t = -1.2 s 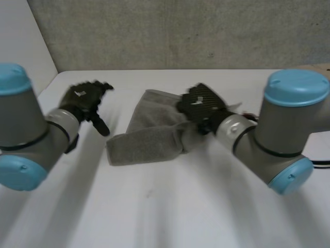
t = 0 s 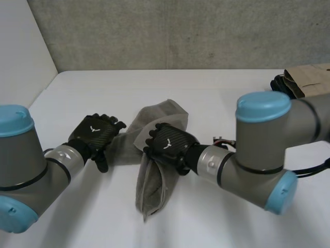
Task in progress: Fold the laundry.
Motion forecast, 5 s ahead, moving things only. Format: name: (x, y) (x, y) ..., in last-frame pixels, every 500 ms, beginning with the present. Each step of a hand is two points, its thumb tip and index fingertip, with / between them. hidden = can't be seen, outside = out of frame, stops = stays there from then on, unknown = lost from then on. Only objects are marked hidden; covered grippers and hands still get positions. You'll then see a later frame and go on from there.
grey towel: (154, 152) (157, 145) (163, 141) (170, 142) (179, 153) (185, 157) (179, 157) (170, 157) (166, 158) (173, 143) (190, 85)
left robot hand: (104, 170)/(124, 126) (129, 173)/(149, 132) (142, 153)/(152, 126) (121, 136)/(125, 129) (134, 142)/(146, 114) (145, 157)/(162, 130) (132, 157)/(147, 126) (113, 151)/(126, 113) (129, 152)/(140, 122) (166, 136)/(173, 129) (93, 37)/(95, 28)
right robot hand: (162, 165)/(146, 151) (178, 145)/(161, 126) (197, 135)/(184, 118) (212, 129)/(201, 116) (219, 133)/(198, 104) (216, 144)/(187, 120) (227, 145)/(204, 126) (241, 142)/(228, 127) (251, 140)/(244, 128) (258, 121)/(253, 109) (273, 45)/(273, 31)

